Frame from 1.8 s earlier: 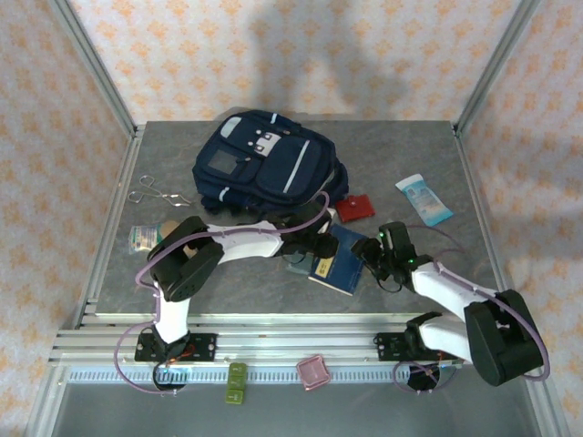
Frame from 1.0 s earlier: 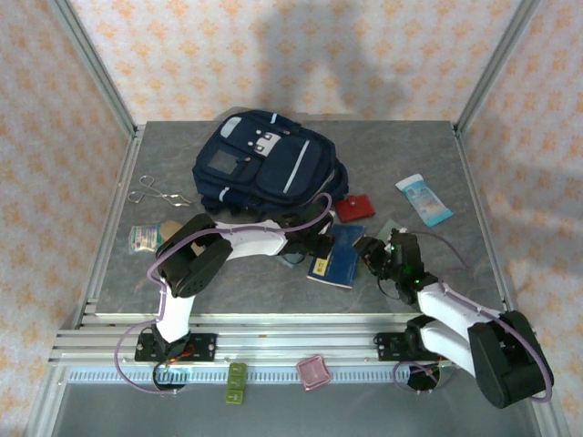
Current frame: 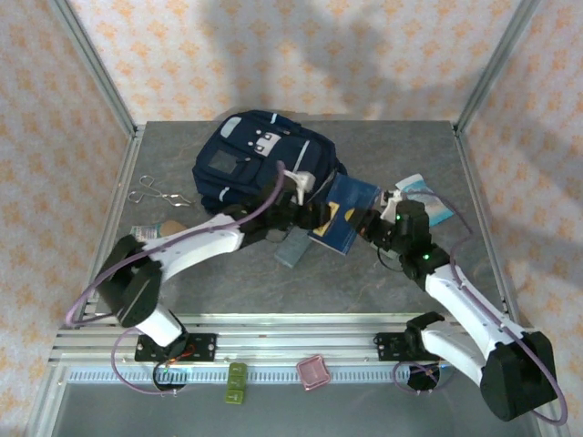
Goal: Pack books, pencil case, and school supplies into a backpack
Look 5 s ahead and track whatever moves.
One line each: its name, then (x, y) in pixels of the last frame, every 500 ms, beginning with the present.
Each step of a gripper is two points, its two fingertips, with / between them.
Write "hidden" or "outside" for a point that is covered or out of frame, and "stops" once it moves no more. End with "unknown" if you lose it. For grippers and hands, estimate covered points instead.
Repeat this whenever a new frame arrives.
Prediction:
blue book with yellow label: (344, 214) (321, 211) (307, 203) (301, 193) (296, 184) (303, 182) (309, 179) (358, 171) (373, 175) (375, 181) (363, 186)
left gripper: (338, 208)/(333, 218) (311, 197)/(309, 203) (297, 188)/(295, 193) (291, 180)/(289, 186) (288, 173)/(285, 180) (292, 171)/(290, 177) (297, 169)/(294, 175) (321, 163)/(319, 174) (332, 169)/(328, 180) (334, 176)/(330, 184) (323, 159)/(321, 162)
right gripper: (346, 215)/(351, 221) (325, 211)/(328, 215) (315, 209)/(318, 212) (314, 208)/(317, 211) (313, 206)/(317, 209) (316, 201)/(320, 205) (320, 196)/(322, 200) (360, 189)/(362, 195) (372, 191)/(374, 197) (372, 195)/(374, 200) (363, 198)/(365, 203)

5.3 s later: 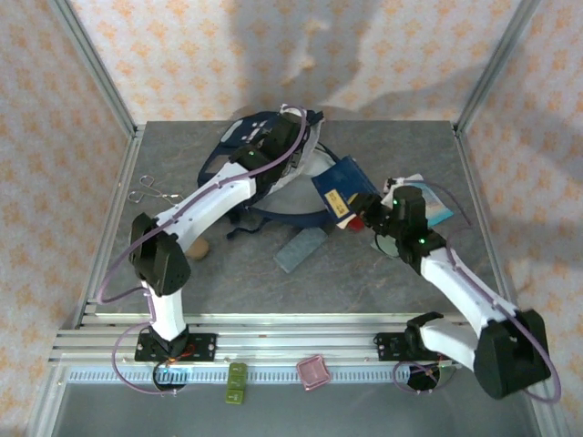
navy backpack: (271, 169) (275, 174) (277, 175) (277, 174) (275, 172) (276, 167) (277, 166) (278, 167) (278, 167) (280, 166) (283, 166)
blue book with yellow label: (346, 190) (293, 176) hidden hidden hidden hidden hidden hidden hidden hidden hidden
left gripper: (309, 130)/(307, 134) (308, 135)/(306, 138) (308, 138)/(306, 142) (307, 138)/(305, 142) (309, 129)/(307, 133) (324, 127)/(322, 130) (300, 154)/(297, 168) (254, 202)/(251, 217) (252, 205)/(250, 218) (253, 195)/(247, 208) (255, 192)/(252, 198)
right gripper: (349, 199)/(352, 204) (307, 183)/(309, 187) (294, 182)/(295, 187) (296, 179)/(298, 189) (294, 180)/(303, 194) (317, 196)/(320, 209) (303, 211)/(304, 222) (290, 213)/(290, 224) (283, 217)/(283, 229) (272, 213)/(271, 227) (265, 200)/(264, 214)

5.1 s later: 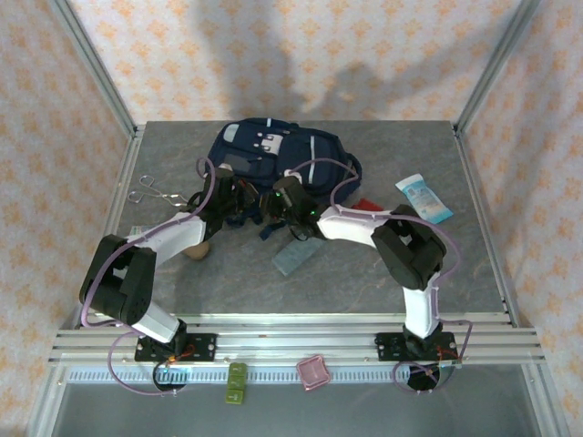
navy backpack: (283, 166) (283, 166) (284, 166) (287, 164) (289, 161) (287, 161) (286, 161) (284, 163) (285, 164) (295, 170) (296, 173)
left gripper: (256, 192)/(254, 196) (257, 189)/(255, 193) (257, 192)/(255, 195) (253, 185)/(252, 189) (251, 174)/(251, 182) (257, 180)/(258, 195) (268, 196)/(264, 210) (271, 199)/(268, 206) (265, 185)/(263, 189) (254, 166)/(252, 170) (251, 177)/(247, 193)
right gripper: (263, 198)/(262, 211) (267, 202)/(266, 208) (290, 209)/(290, 214) (306, 213)/(305, 220) (295, 215)/(293, 226) (285, 214)/(283, 227) (284, 215)/(283, 227) (311, 211)/(310, 221) (322, 206)/(320, 219) (287, 212)/(289, 225) (272, 213)/(275, 227)

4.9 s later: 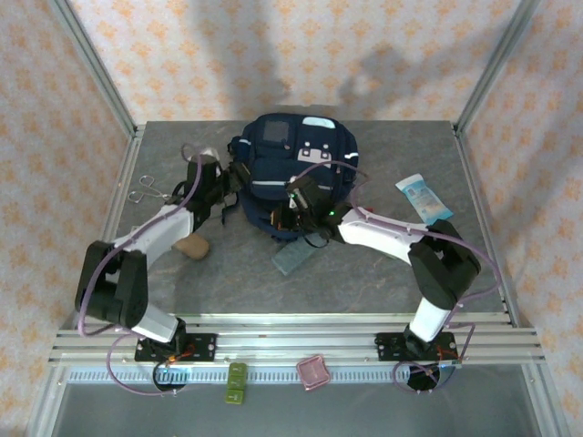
navy backpack: (296, 173) (296, 173) (297, 171) (294, 169) (295, 168) (290, 167) (285, 166) (280, 165) stops
left gripper: (247, 169)/(243, 186) (269, 208)/(261, 221) (260, 208)/(258, 212) (249, 197)/(247, 200) (248, 183)/(243, 194) (254, 192)/(249, 202) (259, 201)/(254, 211) (265, 209)/(260, 219) (263, 209)/(259, 216) stops
right gripper: (272, 213)/(275, 227) (272, 214)/(275, 227) (297, 218)/(298, 223) (337, 218)/(336, 224) (323, 214)/(325, 229) (310, 213)/(311, 227) (296, 213)/(297, 226) (282, 212)/(282, 225) (271, 214)/(271, 227) (261, 216)/(261, 230) (260, 218)/(260, 231)

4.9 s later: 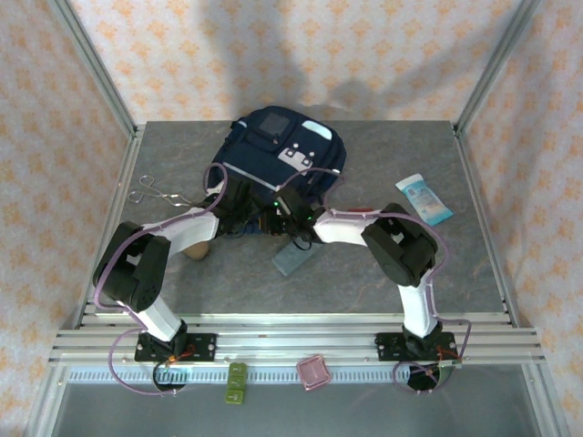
left gripper: (261, 209)/(258, 213) (261, 209)/(258, 213) (259, 209)/(256, 213) (258, 209)/(255, 213) (256, 209)/(253, 213) (257, 209)/(254, 212) (259, 207)/(256, 210) (262, 204)/(259, 208) (255, 195)/(252, 198) (241, 185)/(238, 193) (249, 187)/(245, 198)
right gripper: (261, 218)/(261, 230) (256, 218)/(256, 231) (255, 221)/(255, 231) (254, 223)/(254, 231) (252, 225)/(253, 230) (294, 215)/(294, 220) (307, 205)/(307, 210) (312, 194)/(313, 199) (323, 202)/(323, 206) (318, 197)/(318, 206) (315, 182)/(317, 194)

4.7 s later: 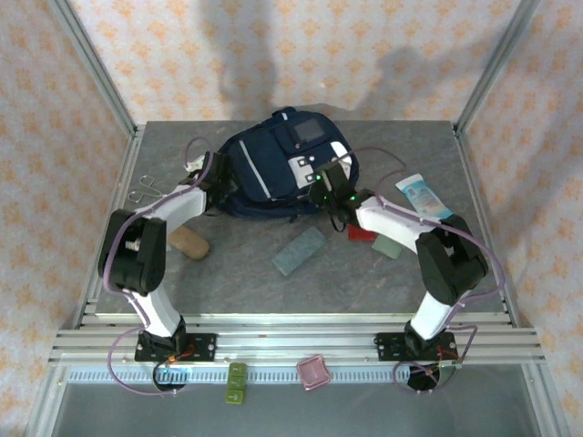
navy backpack: (288, 166) (282, 164) (277, 163) stops
left gripper: (236, 182)/(232, 193) (258, 191)/(254, 202) (281, 199)/(275, 211) (281, 202)/(277, 212) (287, 204)/(283, 213) (295, 202)/(291, 210) (300, 198)/(296, 204) (300, 194)/(296, 199) (292, 189)/(289, 195) (286, 194)/(282, 198) (281, 195)/(278, 200)
right gripper: (311, 190)/(312, 202) (317, 177)/(321, 189) (324, 164)/(330, 176) (323, 180)/(328, 192) (319, 196)/(324, 207) (314, 202)/(319, 212) (310, 206)/(314, 212) (307, 208)/(310, 213) stops

